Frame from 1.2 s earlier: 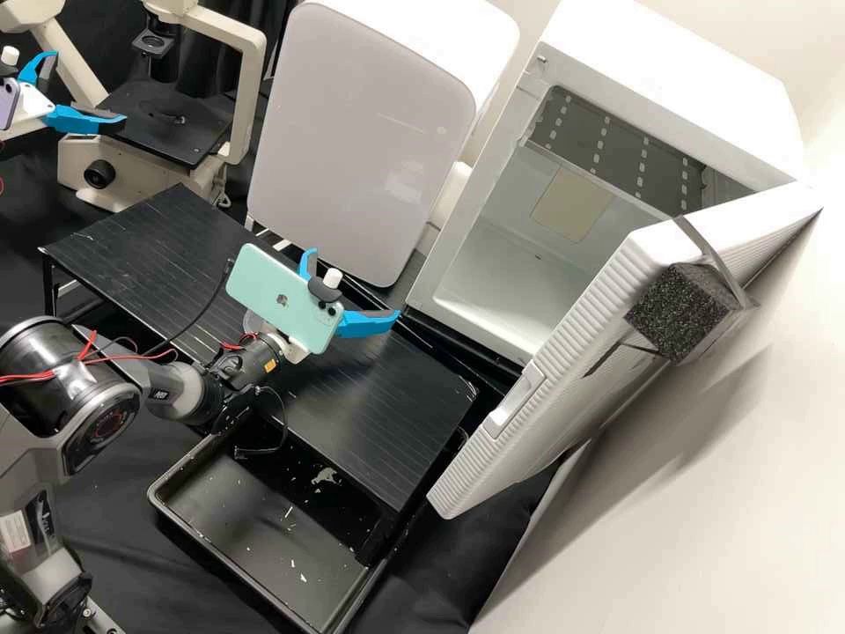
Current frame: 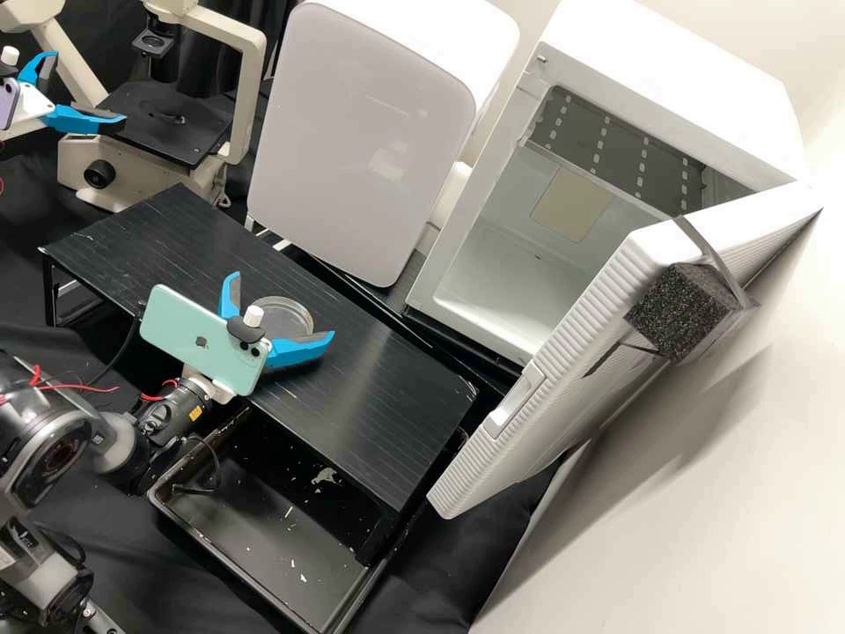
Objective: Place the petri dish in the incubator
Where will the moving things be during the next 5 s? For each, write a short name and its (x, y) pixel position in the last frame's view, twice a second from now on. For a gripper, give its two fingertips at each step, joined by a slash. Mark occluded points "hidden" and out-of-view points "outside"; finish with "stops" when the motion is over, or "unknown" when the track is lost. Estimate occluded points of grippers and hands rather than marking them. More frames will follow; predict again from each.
clear petri dish: (281, 325) (281, 325) (283, 325) (287, 326) (291, 327) (302, 333) (412, 349) (499, 322) (524, 303) stops
right gripper: (239, 272)/(334, 332) (245, 282)/(339, 341) (251, 286)/(340, 343) (257, 288)/(338, 339) (265, 290)/(339, 338) (279, 296)/(349, 345) (395, 305)/(457, 370) (482, 281)/(541, 345) (509, 269)/(565, 328) stops

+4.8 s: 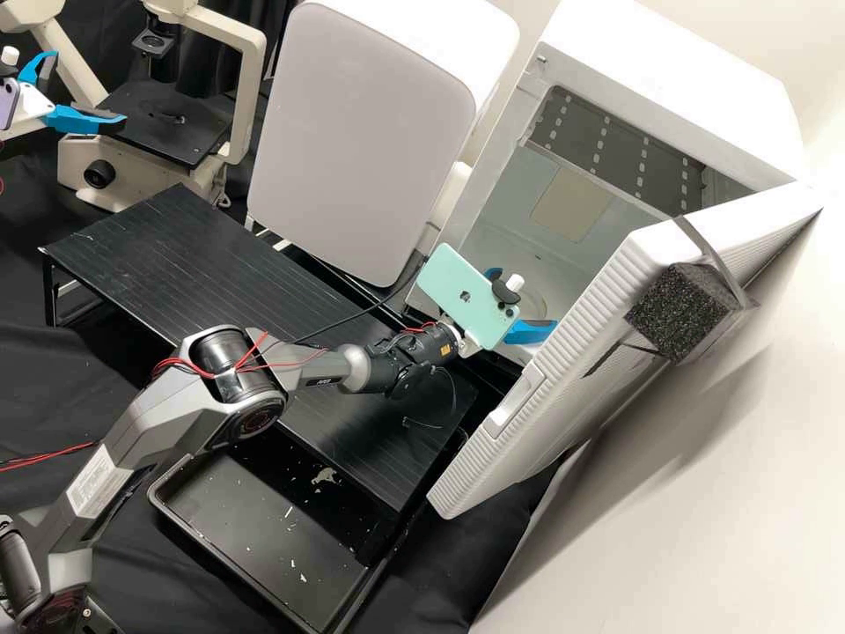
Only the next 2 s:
clear petri dish: (526, 295) (527, 310) stops
right gripper: (502, 268)/(560, 321) (514, 276)/(565, 332) (514, 276)/(569, 337) (500, 279)/(558, 348) (487, 282)/(547, 358)

